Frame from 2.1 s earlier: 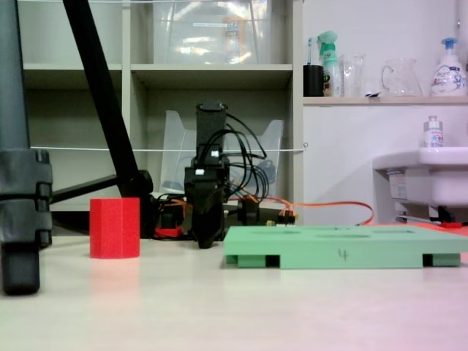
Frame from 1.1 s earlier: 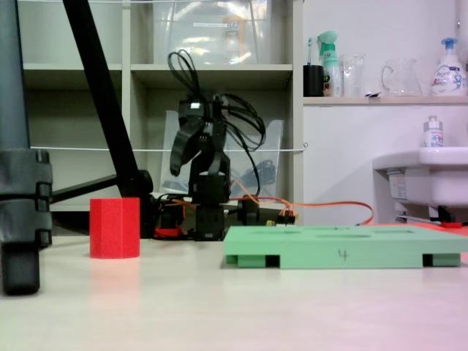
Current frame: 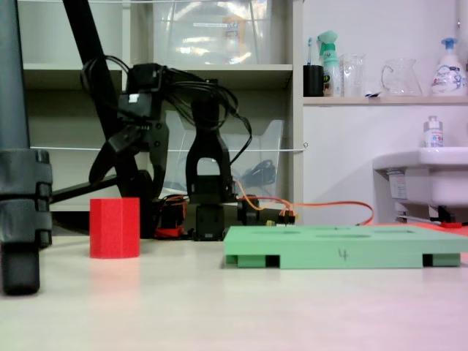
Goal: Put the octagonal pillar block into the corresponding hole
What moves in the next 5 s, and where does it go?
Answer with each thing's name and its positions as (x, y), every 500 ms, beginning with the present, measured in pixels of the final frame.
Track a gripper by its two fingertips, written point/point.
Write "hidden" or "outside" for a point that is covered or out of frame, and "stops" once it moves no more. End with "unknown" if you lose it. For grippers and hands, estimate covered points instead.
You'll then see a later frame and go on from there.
red octagonal pillar block: (115, 227) (114, 227) (113, 227) (129, 211) (195, 184) (262, 181) (271, 190) (280, 199) (280, 202) (279, 205) (276, 203)
black robot gripper: (93, 184)/(156, 197) (84, 199)/(148, 213) (81, 206)/(143, 220) (102, 189)/(161, 204) (171, 160)/(228, 173) (233, 163)/(292, 170) (243, 172)/(301, 179) (253, 182)/(310, 188) (253, 186)/(310, 192) (251, 189)/(308, 195) (249, 189)/(303, 192)

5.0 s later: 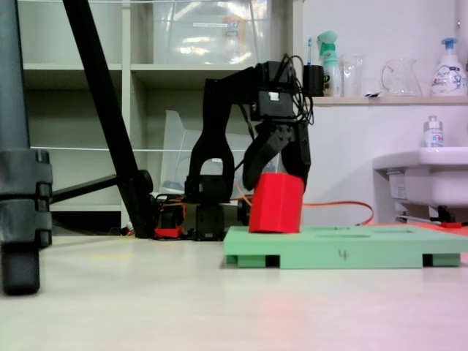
red octagonal pillar block: (276, 203) (276, 204) (276, 203) (273, 205) (272, 205) (273, 204) (273, 204) (272, 203) (268, 201) (264, 199) (274, 202)
black robot gripper: (249, 189)/(303, 192) (250, 189)/(299, 189) (250, 189)/(298, 187) (241, 193)/(289, 186) (238, 194)/(288, 185) (239, 193)/(290, 186) (240, 192)/(292, 188) (239, 191)/(292, 188) (238, 185)/(291, 187) (239, 179)/(291, 184) (253, 182)/(302, 185)

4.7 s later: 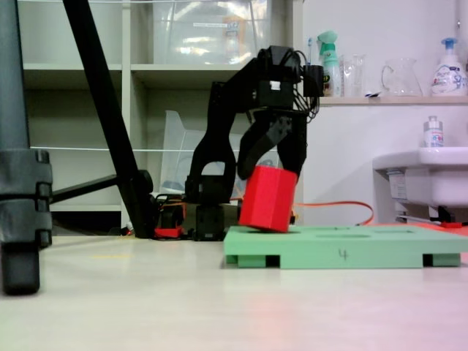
red octagonal pillar block: (268, 199) (279, 204) (281, 207) (281, 212) (278, 219) (276, 224) stops
black robot gripper: (243, 179)/(295, 184) (260, 184)/(306, 186) (263, 188)/(304, 190) (262, 195)/(301, 195) (237, 135)/(266, 144) (214, 112)/(231, 126) (207, 196)/(215, 201) (204, 246)/(208, 246) (207, 246)/(211, 246) (205, 246)/(209, 246) (203, 246)/(206, 246)

